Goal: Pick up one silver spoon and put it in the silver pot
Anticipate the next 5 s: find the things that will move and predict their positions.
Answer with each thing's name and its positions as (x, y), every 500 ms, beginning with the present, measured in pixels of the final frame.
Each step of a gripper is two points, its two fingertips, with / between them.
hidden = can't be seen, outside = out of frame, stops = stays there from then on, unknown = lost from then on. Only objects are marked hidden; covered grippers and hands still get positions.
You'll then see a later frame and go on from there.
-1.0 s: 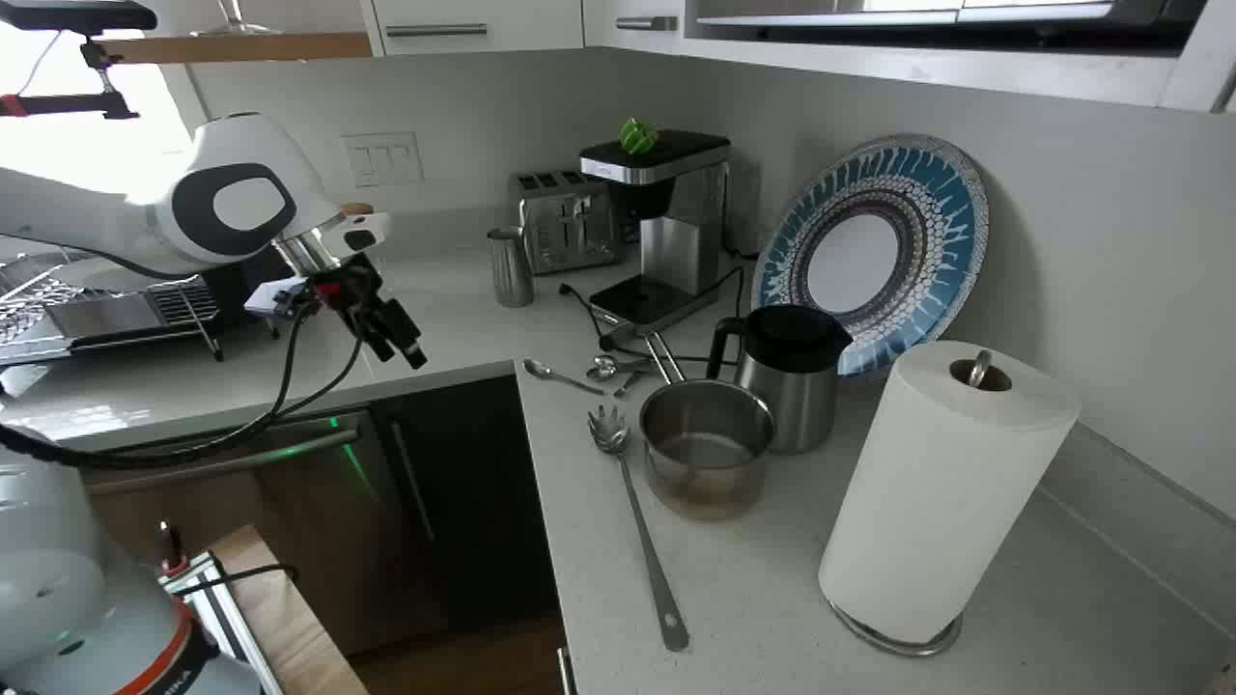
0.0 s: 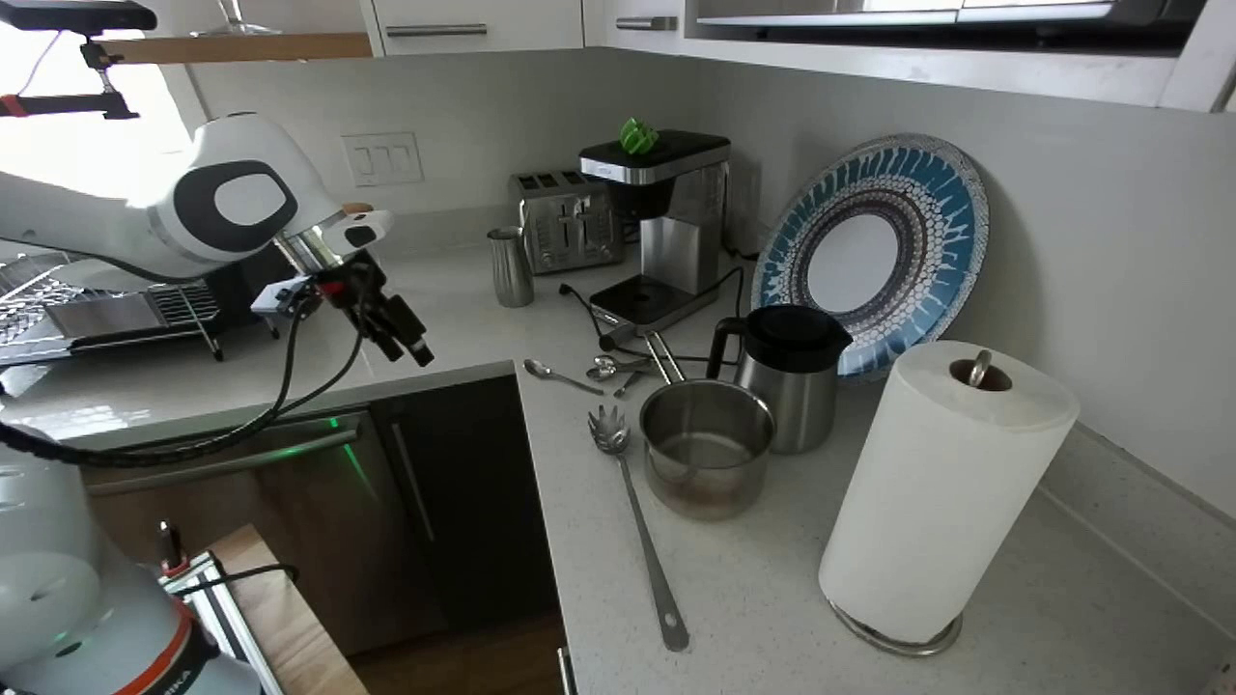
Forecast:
gripper: (429, 361)/(401, 358) (498, 335)/(471, 344) (515, 333)/(487, 338) (532, 347)/(501, 350) (537, 349)/(505, 351) (543, 351)/(514, 355) (542, 363)/(528, 366) (537, 360)/(537, 361) (541, 358)/(540, 358) (550, 365)/(543, 367) (556, 359)/(534, 368)

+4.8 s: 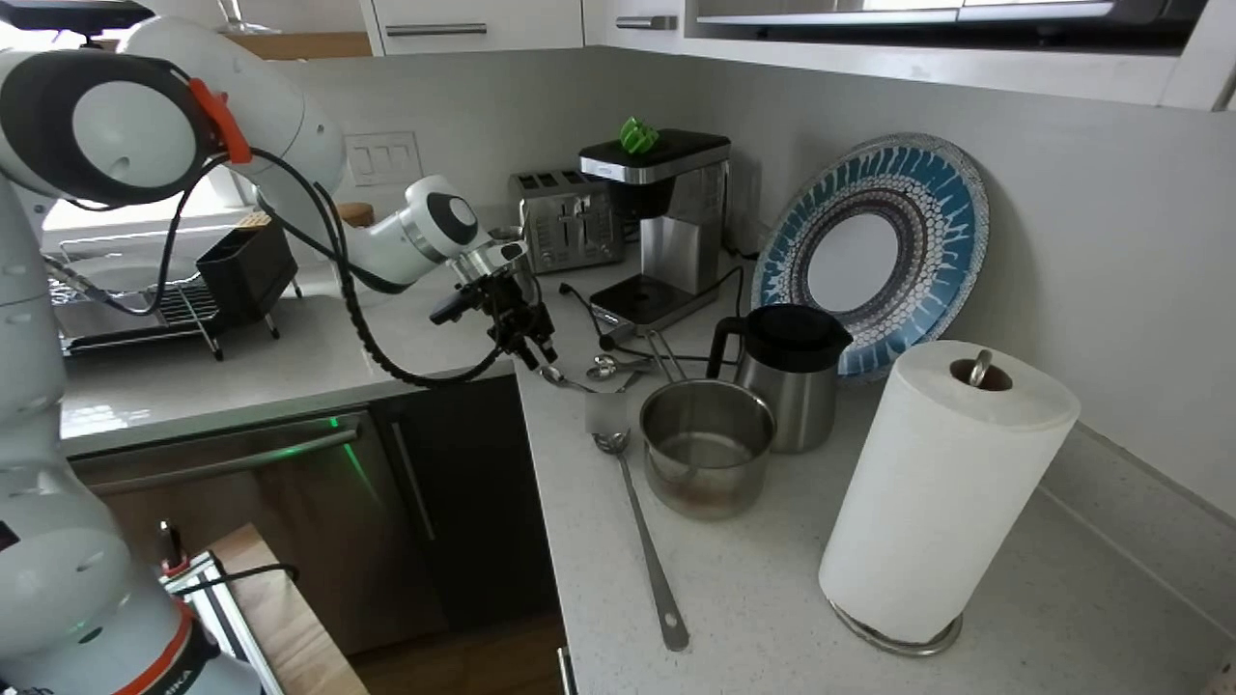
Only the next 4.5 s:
small silver spoon: (574, 384) (576, 370) (578, 355) (577, 344) (565, 345) (581, 347) (623, 362) (654, 382) (682, 396) (690, 410)
gripper: (554, 359)/(538, 366) (554, 370)/(541, 376) (564, 376)/(563, 377) (542, 321)/(542, 322) (530, 324)/(529, 325) (533, 330)/(533, 332) (581, 345)/(580, 347) (607, 371)/(605, 371) (630, 375)/(628, 376) (642, 381)/(639, 381)

